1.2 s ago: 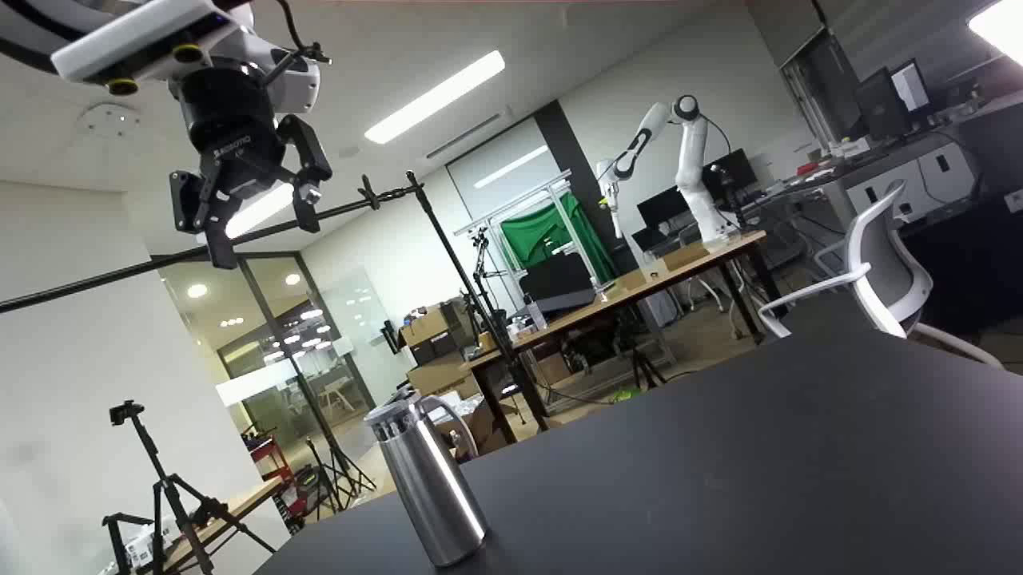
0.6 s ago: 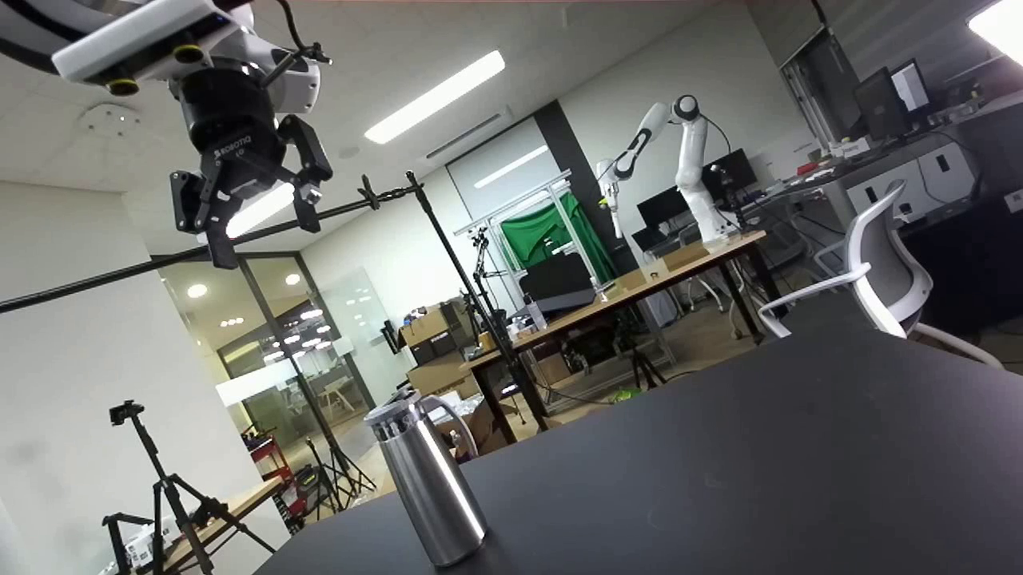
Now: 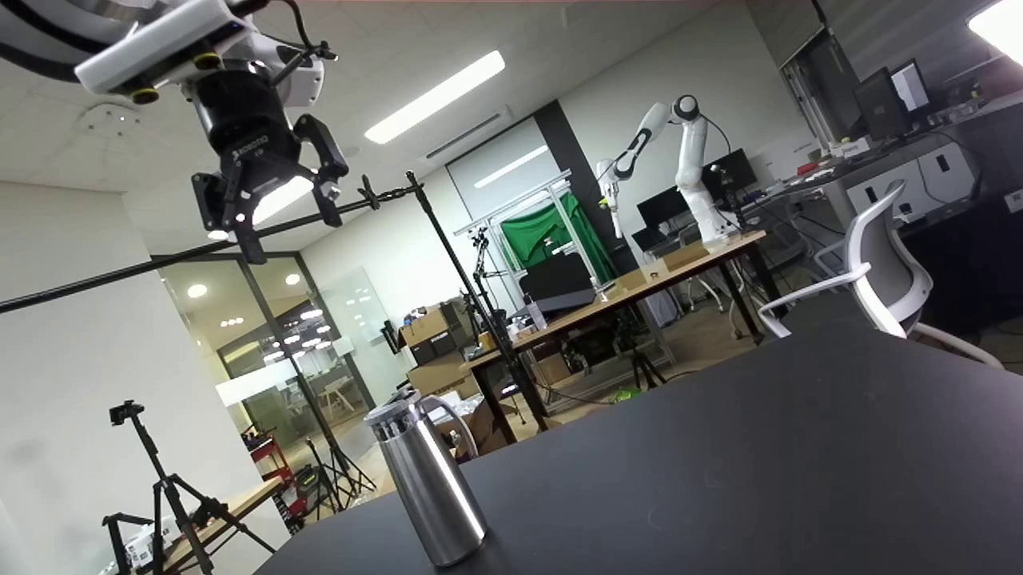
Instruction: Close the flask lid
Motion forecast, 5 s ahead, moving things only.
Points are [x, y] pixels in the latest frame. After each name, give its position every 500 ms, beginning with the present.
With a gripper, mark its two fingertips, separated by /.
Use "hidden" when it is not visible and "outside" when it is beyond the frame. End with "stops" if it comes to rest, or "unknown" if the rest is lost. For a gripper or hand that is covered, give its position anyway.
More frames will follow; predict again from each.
gripper: [334, 228]/[261, 263] [391, 251]/[362, 267] [416, 289]/[416, 289] [408, 326]/[408, 326] [390, 333]/[390, 333] [388, 344]/[388, 344] [391, 364]/[391, 364] [403, 382]/[402, 382] [407, 391]/[407, 391] stops

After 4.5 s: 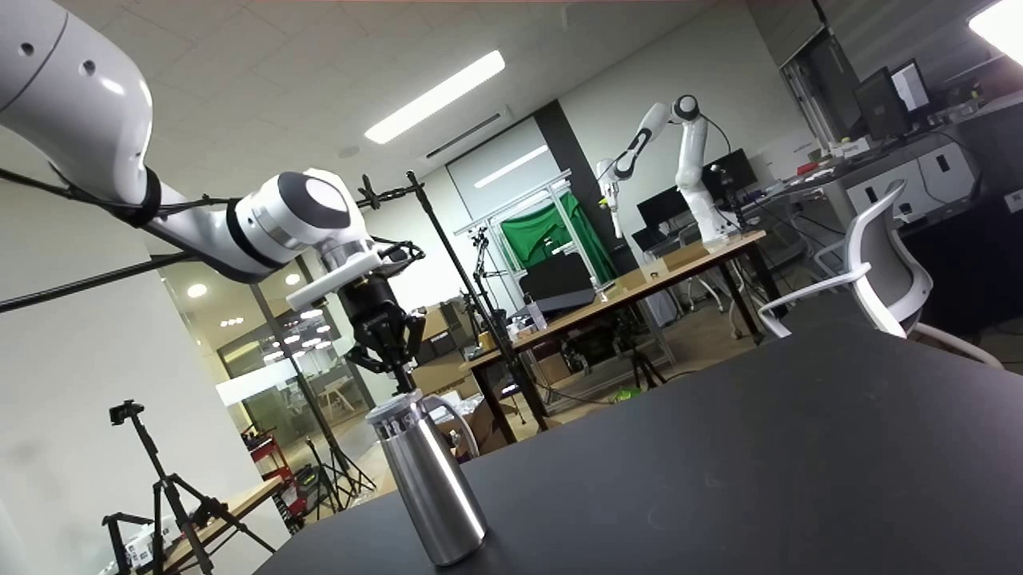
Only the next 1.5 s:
gripper: [411, 392]/[411, 392] [410, 392]/[409, 392] [381, 376]/[380, 377] [380, 355]/[351, 371]

